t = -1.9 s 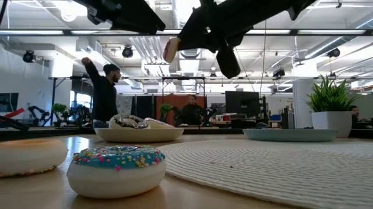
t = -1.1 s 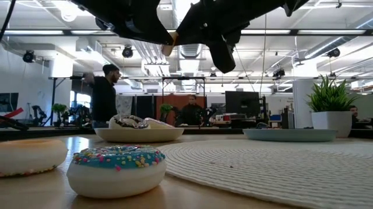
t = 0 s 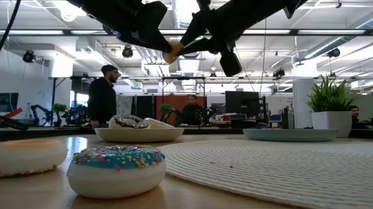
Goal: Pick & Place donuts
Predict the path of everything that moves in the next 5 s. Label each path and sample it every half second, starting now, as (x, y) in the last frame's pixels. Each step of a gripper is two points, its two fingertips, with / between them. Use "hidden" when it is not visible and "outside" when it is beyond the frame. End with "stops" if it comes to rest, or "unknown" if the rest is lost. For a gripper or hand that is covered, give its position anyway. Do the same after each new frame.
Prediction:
pink frosted donut: (173, 52) (178, 60) (209, 75) (240, 91) (264, 118) (257, 126) hidden hidden hidden hidden hidden
robot's left gripper: (168, 47)/(168, 47) (175, 57)/(175, 57) (197, 62)/(197, 62) (235, 87)/(235, 87) (261, 113)/(261, 113) (253, 124)/(254, 125) (245, 107)/(247, 111) (201, 77)/(199, 76) (52, 75)/(19, 67) outside outside
robot's right gripper: (177, 53)/(178, 55) (211, 37)/(221, 50) (238, 11)/(247, 24) (243, 5)/(251, 18) outside/(264, 1) outside/(266, 3) outside/(267, 3) outside/(270, 3) (240, 14)/(249, 28) (222, 16)/(231, 31) (222, 17)/(232, 32)

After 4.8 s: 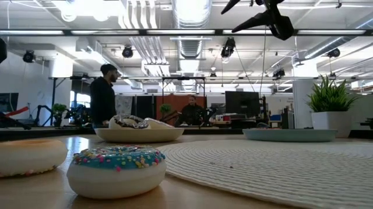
cream donut with golden base: hidden hidden (37, 80) (128, 70) (199, 55) (217, 40) (225, 34) (227, 36) (226, 41) (227, 43) (240, 67)
robot's left gripper: outside outside outside (142, 64)/(142, 64) (213, 36)/(213, 36) (221, 30)/(221, 30) (223, 34)/(223, 34) (225, 33)/(225, 33) (226, 38)/(226, 38) (225, 39)/(225, 39) (217, 45)/(220, 46)
robot's right gripper: (222, 16)/(231, 31) (222, 17)/(232, 32) outside/(236, 12) outside/(258, 7) (270, 11)/(277, 28) (241, 21)/(245, 37) (230, 24)/(236, 41) (225, 26)/(232, 46) (224, 34)/(230, 48) (226, 40)/(228, 46) (240, 65)/(241, 65)

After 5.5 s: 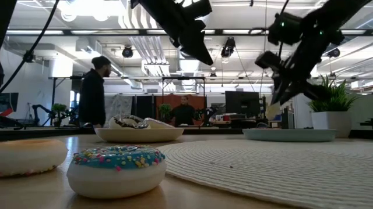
cream donut with golden base: (273, 110) (271, 123) (269, 125) (274, 127) (277, 129) hidden hidden hidden hidden hidden hidden
cream donut with sprinkles: (24, 158) (24, 158) (24, 158) (24, 158) (24, 158) (24, 158) (24, 158) (24, 158) (24, 158) (24, 158) (76, 151)
robot's left gripper: (207, 61)/(210, 62) (204, 66)/(207, 68) (203, 67)/(206, 68) (203, 67)/(206, 68) (197, 72)/(199, 74) (178, 76)/(178, 78) (143, 68)/(139, 63) (24, 47)/outside outside (1, 143)/outside (74, 140)/(62, 145)
robot's right gripper: (272, 107)/(273, 108) (275, 124)/(275, 124) (271, 126)/(272, 127) (278, 131)/(284, 134) (279, 114)/(286, 116) (264, 92)/(270, 94) (265, 63)/(270, 71) (279, 53)/(281, 67) (267, 40)/(269, 55) (271, 51)/(275, 64) (272, 51)/(275, 65)

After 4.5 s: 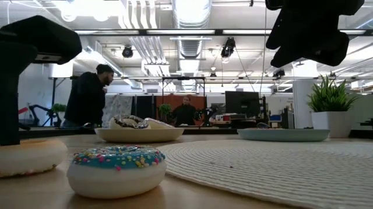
cream donut with sprinkles: (24, 158) (76, 151) (93, 124) hidden hidden hidden hidden hidden hidden (220, 0) (279, 70)
robot's left gripper: (1, 143)/outside (74, 140)/(62, 145) (85, 118)/(85, 118) outside outside outside outside outside outside outside (189, 2)/outside
robot's right gripper: (271, 51)/(275, 64) (272, 51)/(275, 65) (269, 17)/(270, 33) outside outside outside outside outside outside outside (300, 75)/(300, 75)

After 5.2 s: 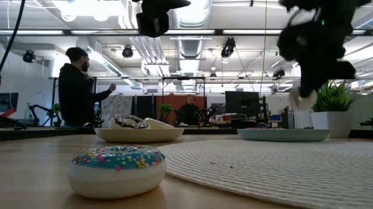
cream donut with sprinkles: (303, 98) (303, 122) hidden hidden hidden hidden hidden hidden hidden hidden hidden
blue frosted donut with sprinkles: (117, 171) (117, 171) (117, 171) (117, 171) (117, 171) (117, 171) (120, 171) (137, 171) (152, 170) (160, 165) (164, 164)
light teal plate: (283, 135) (280, 135) (276, 135) stops
robot's left gripper: outside (187, 2)/outside (184, 7)/outside (178, 11)/outside (105, 30)/(86, 15) (64, 89)/(2, 88) (89, 140)/(42, 154) (124, 146)/(107, 154) (143, 146)/(127, 155) (146, 144)/(113, 160) (154, 136)/(132, 149)
robot's right gripper: (305, 97)/(305, 97) (305, 125)/(305, 125) (297, 128)/(303, 129) (294, 111)/(299, 111) (295, 83)/(296, 85) (320, 71)/(321, 76) (328, 69)/(328, 74) (324, 69)/(325, 74) (326, 72)/(327, 77) (326, 73)/(327, 78) (327, 75)/(328, 80)

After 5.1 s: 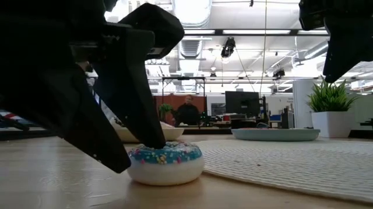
blue frosted donut with sprinkles: (165, 164) (177, 123) (190, 82) (228, 81) (283, 105) hidden hidden hidden hidden hidden hidden
robot's left gripper: (154, 139)/(132, 151) (161, 148)/(158, 150) (137, 86)/(137, 86) (235, 65)/(235, 65) (280, 93)/(280, 93) (284, 123)/(284, 123) (275, 116)/(281, 118) (249, 78)/(252, 75) (160, 59)/(162, 48) (126, 8)/outside (108, 25)/(102, 12)
robot's right gripper: (327, 76)/(329, 81) (328, 77)/(329, 82) (311, 54)/(312, 60) outside outside outside outside outside outside/(304, 2) (304, 11)/(307, 19) outside/(308, 1)

